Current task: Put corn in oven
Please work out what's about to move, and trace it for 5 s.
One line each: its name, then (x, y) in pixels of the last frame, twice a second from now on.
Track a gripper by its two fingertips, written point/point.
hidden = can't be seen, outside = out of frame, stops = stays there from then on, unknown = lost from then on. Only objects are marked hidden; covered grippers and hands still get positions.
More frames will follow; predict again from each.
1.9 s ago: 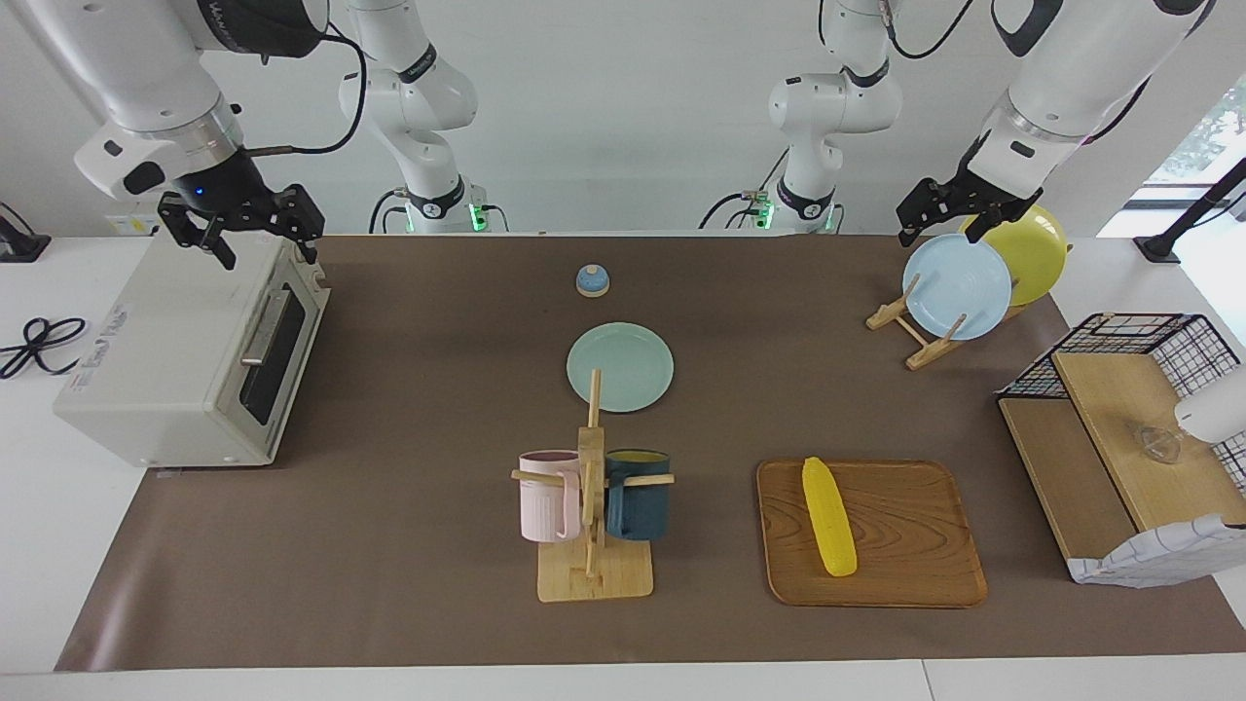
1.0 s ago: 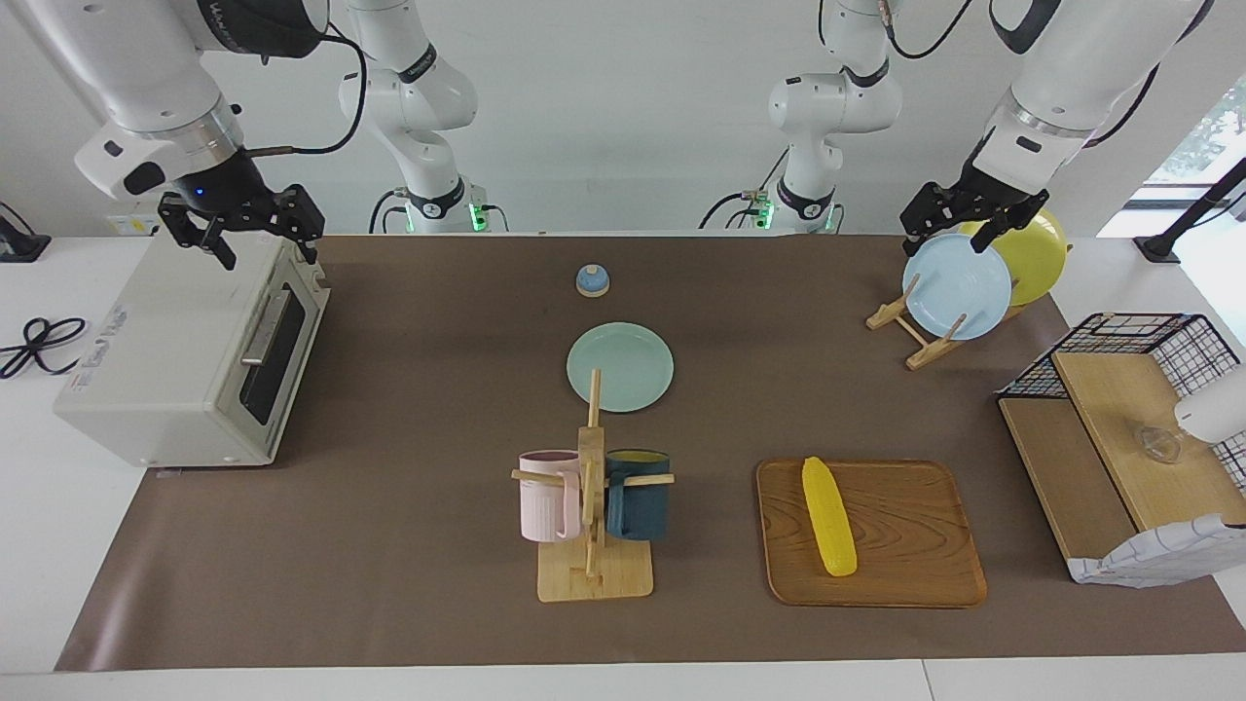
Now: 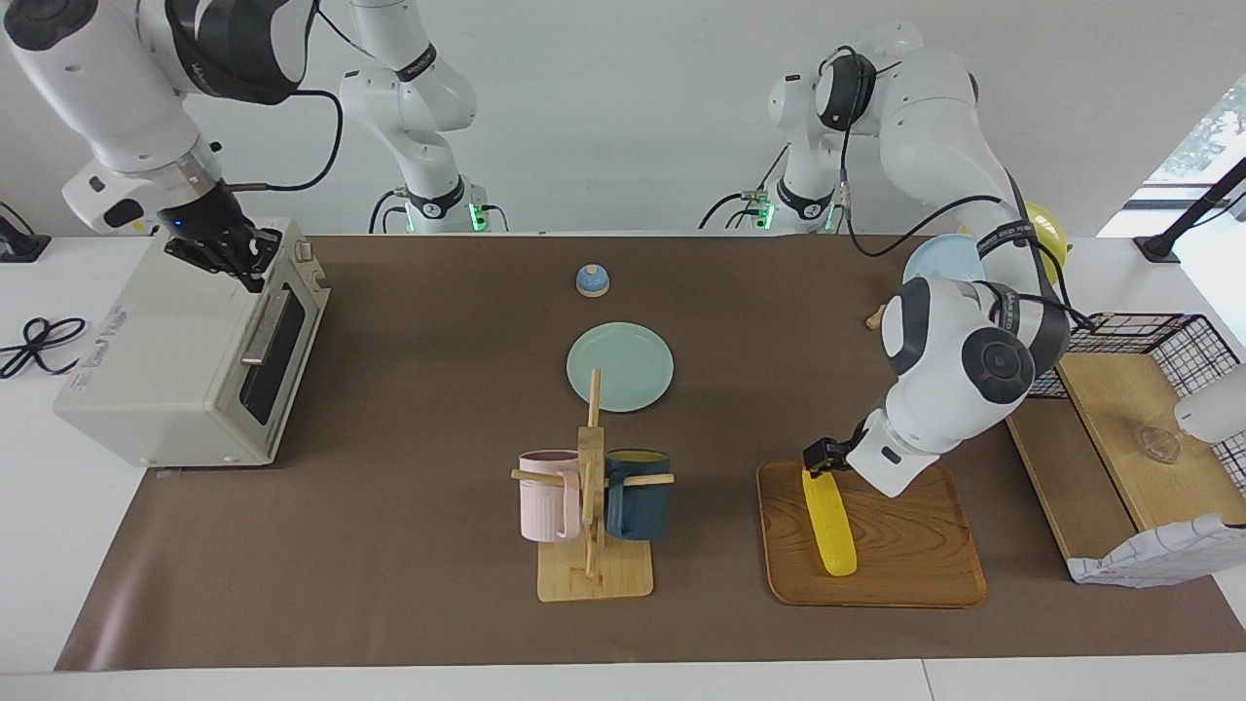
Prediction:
yellow corn cob: (829, 516) (829, 516) (829, 516) (829, 516) (829, 516) (828, 511) (821, 447) (728, 341) (653, 349) (629, 366) (622, 366)
oven door with glass window: (276, 358) (276, 358) (276, 358) (276, 358) (277, 358) (282, 359) (311, 373) (324, 378) (333, 382) stops
robot's left gripper: (821, 468)/(878, 468) (808, 490)/(866, 492) (821, 506)/(879, 508) (806, 515)/(864, 517) (803, 520)/(860, 521) (813, 519)/(845, 520) (810, 456)/(843, 453) (711, 352)/(742, 347) (632, 354)/(660, 352) (609, 374)/(636, 372) (606, 373)/(633, 371)
robot's right gripper: (253, 284)/(254, 284) (279, 299)/(280, 299) (268, 305)/(269, 305) (269, 311)/(270, 311) (267, 311)/(267, 311) (285, 315)/(285, 315) (361, 346)/(362, 346) (379, 361)/(379, 361) (393, 375)/(394, 375) (396, 379)/(397, 378) (407, 379)/(408, 379)

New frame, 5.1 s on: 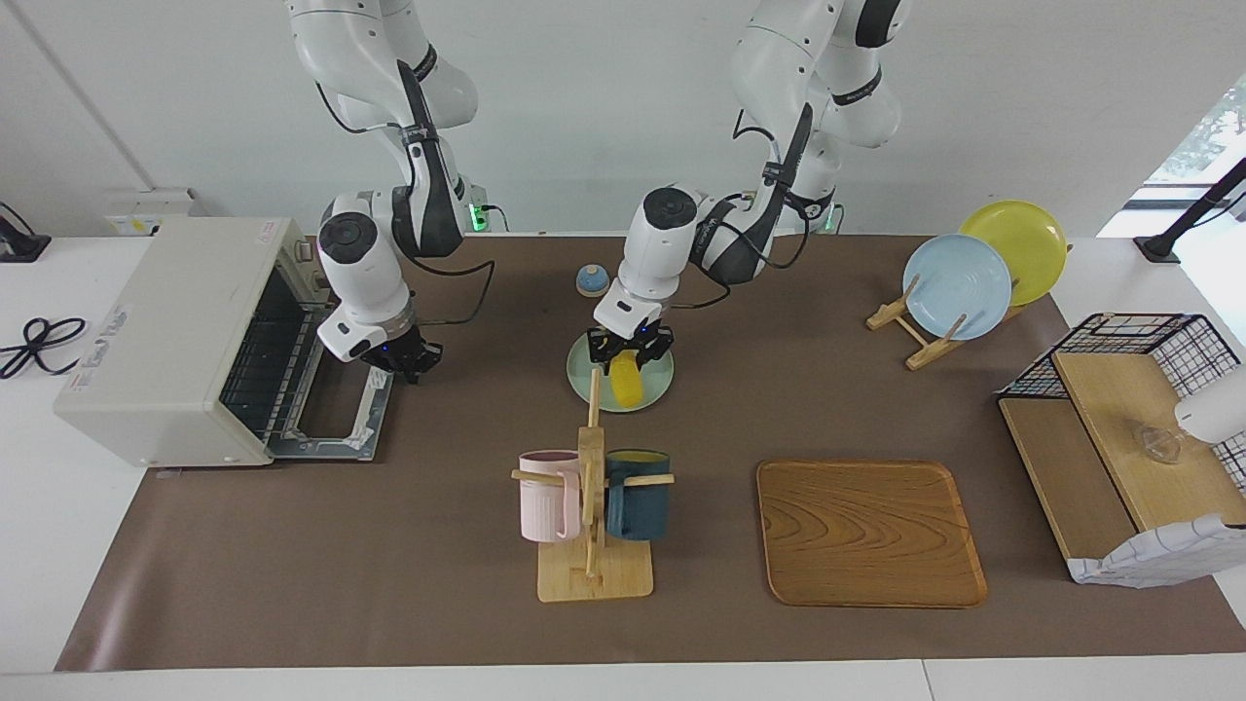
yellow corn cob: (621, 366) (617, 366) (617, 366) (617, 366) (617, 366) (617, 366) (610, 361) (557, 363) (493, 364) (369, 345) (288, 354)
pale green plate: (619, 366) (619, 366) (619, 366) (619, 366) (619, 366) (619, 366) (613, 363) (565, 365) (504, 366) (380, 349) (293, 354)
robot's left gripper: (604, 372)/(632, 370) (599, 369)/(648, 366) (705, 364)/(756, 354) (835, 319)/(893, 314) (859, 268)/(918, 263) (886, 235)/(946, 229) (868, 248)/(929, 243) (879, 263)/(939, 257) stops
robot's right gripper: (412, 380)/(412, 380) (429, 382)/(437, 382) (431, 377)/(480, 375) (576, 342)/(627, 338) (644, 357)/(690, 355) (656, 353)/(679, 352) (651, 361)/(666, 360) (628, 359)/(630, 359) (504, 359)/(505, 359) (399, 353)/(401, 353) (351, 355)/(352, 355)

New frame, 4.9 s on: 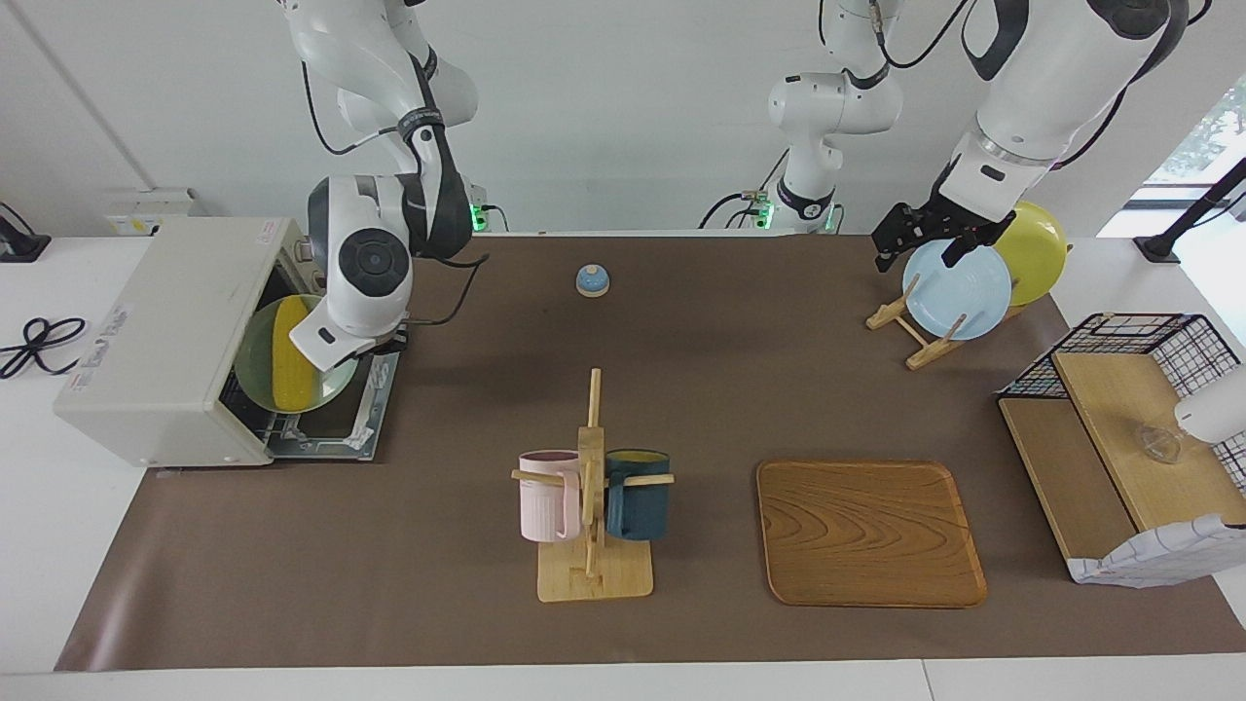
yellow corn cob: (292, 354) (271, 354) (264, 352) (260, 354) (266, 356) (269, 356) (269, 356) (269, 356) (269, 356) (267, 355) (251, 353)
pale green plate: (296, 354) (276, 354) (267, 354) (263, 355) (266, 359) (269, 360) (269, 360) (269, 360) (269, 360) (266, 360) (248, 356)
oven door with glass window: (341, 384) (341, 384) (341, 384) (341, 384) (341, 384) (341, 384) (341, 384) (341, 384) (341, 384) (338, 382) (306, 370)
robot's right gripper: (355, 354)/(357, 354) (329, 352)/(331, 352) (312, 351)/(314, 352) (314, 359)/(316, 359) (311, 359)/(323, 360) (326, 353)/(337, 354) (378, 386)/(378, 386) (403, 395)/(403, 395) (401, 391)/(401, 391) (392, 386)/(393, 386) (342, 349)/(343, 349)

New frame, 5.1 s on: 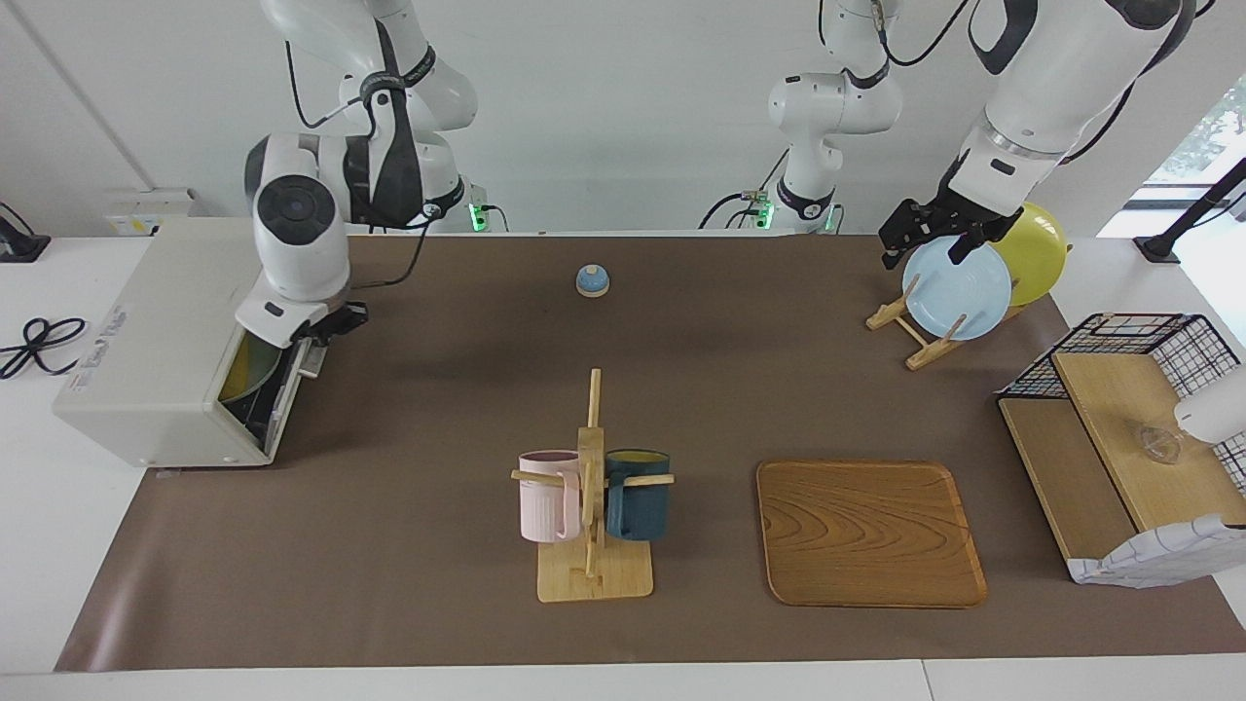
robot's right gripper: (305, 335)/(306, 335) (266, 322)/(267, 322) (260, 248)/(290, 242) (240, 249)/(313, 237) (250, 254)/(325, 242) (243, 243)/(317, 240) (239, 245)/(313, 239) (227, 243)/(301, 239) (221, 242)/(296, 239) (227, 243)/(302, 241) (217, 241)/(291, 240)

